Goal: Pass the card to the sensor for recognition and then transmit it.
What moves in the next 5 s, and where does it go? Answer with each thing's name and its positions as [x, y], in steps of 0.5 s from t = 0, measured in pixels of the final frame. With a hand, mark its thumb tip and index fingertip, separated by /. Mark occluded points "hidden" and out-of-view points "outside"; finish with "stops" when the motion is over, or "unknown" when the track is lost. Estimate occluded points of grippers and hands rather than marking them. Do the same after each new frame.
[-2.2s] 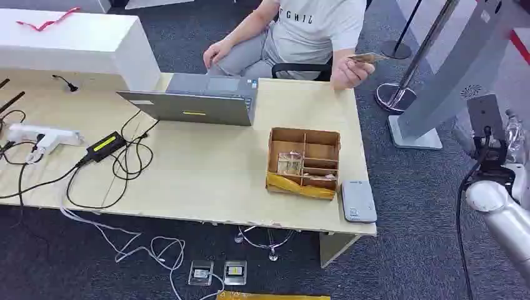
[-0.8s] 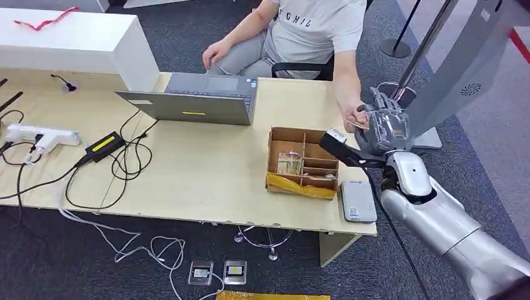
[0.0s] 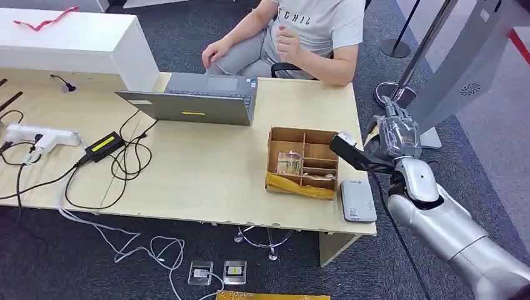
yellow patterned card: [373, 133] [374, 154] [367, 172] [369, 184] [376, 179] [381, 149] [365, 114] [340, 116] [327, 97] [299, 42] [289, 47]
five-fingered robot hand: [369, 140]/[373, 121] [370, 162]/[375, 145] [367, 180]/[367, 165] [369, 190]/[367, 177] [374, 185]/[375, 171] [377, 157]/[380, 141] [363, 121]/[361, 105] [341, 123]/[334, 108] [339, 132]/[337, 109] [338, 143]/[350, 102] [332, 156]/[346, 113]
human hand on the left: [212, 61]/[206, 67] [236, 57]/[227, 64] [237, 71]/[225, 80] [237, 74]/[228, 83] [237, 74]/[228, 82] [235, 69]/[226, 77] [232, 59]/[223, 65] [231, 53]/[222, 59] [233, 55]/[224, 60] [236, 57]/[228, 63] [238, 62]/[228, 69]
human hand on the right: [282, 28]/[278, 33] [263, 49]/[259, 55] [263, 50]/[259, 57] [264, 51]/[260, 59] [264, 51]/[260, 59] [263, 48]/[259, 55] [284, 55]/[285, 63] [315, 82]/[325, 97] [312, 81]/[320, 97] [302, 43]/[300, 50] [293, 45]/[291, 53]

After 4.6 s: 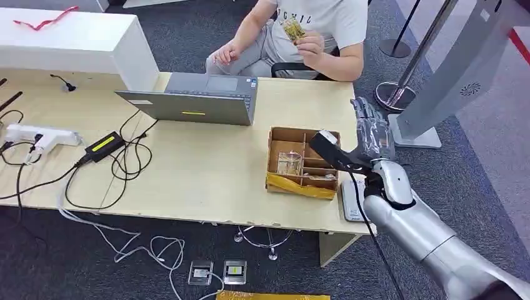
yellow patterned card: [293, 31] [287, 51] [282, 71] [280, 85] [284, 89] [288, 92] [291, 94] stops
pale brownish card: [319, 177] [319, 177] [319, 177] [319, 177] [319, 177] [319, 177] [319, 177] [318, 177] [316, 178] [313, 171] [309, 153]
five-fingered robot hand: [338, 146]/[353, 100] [331, 159]/[344, 117] [323, 171]/[335, 133] [318, 182]/[328, 144] [315, 189]/[325, 148] [311, 194]/[321, 151] [306, 193]/[317, 151] [306, 191]/[316, 155] [315, 186]/[319, 165] [318, 174]/[319, 163] [315, 153]/[314, 143]
human hand on the left: [237, 57]/[229, 63] [238, 63]/[228, 71] [239, 68]/[228, 78] [239, 71]/[228, 82] [239, 70]/[227, 80] [239, 67]/[227, 76] [239, 62]/[229, 69] [237, 59]/[227, 65] [231, 59]/[222, 65] [227, 59]/[219, 65] [227, 60]/[218, 65]
human hand on the right: [301, 35]/[296, 41] [291, 48]/[289, 56] [281, 61]/[283, 71] [276, 71]/[279, 81] [275, 76]/[280, 85] [276, 81]/[279, 91] [277, 86]/[276, 98] [278, 90]/[274, 102] stops

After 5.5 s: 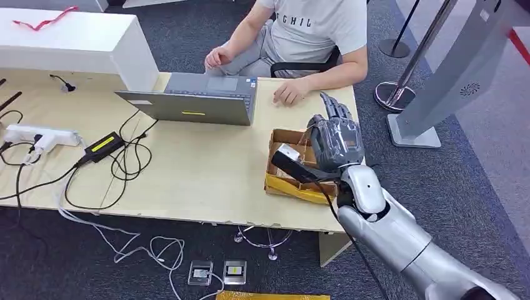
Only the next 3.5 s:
pale brownish card: [306, 134] [304, 128] [302, 119] [292, 89] [289, 84] [291, 91] stops
five-fingered robot hand: [311, 133]/[310, 123] [311, 125]/[308, 116] [309, 122]/[308, 107] [307, 132]/[316, 93] [348, 138]/[369, 92] [393, 171]/[421, 135] [422, 227]/[455, 201] [439, 261]/[475, 240]
human hand on the right: [279, 89]/[274, 101] [293, 98]/[287, 112] [304, 103]/[293, 114] [297, 81]/[289, 87] [290, 77]/[290, 84] [287, 83]/[290, 90] [284, 80]/[288, 87] [282, 78]/[287, 85]

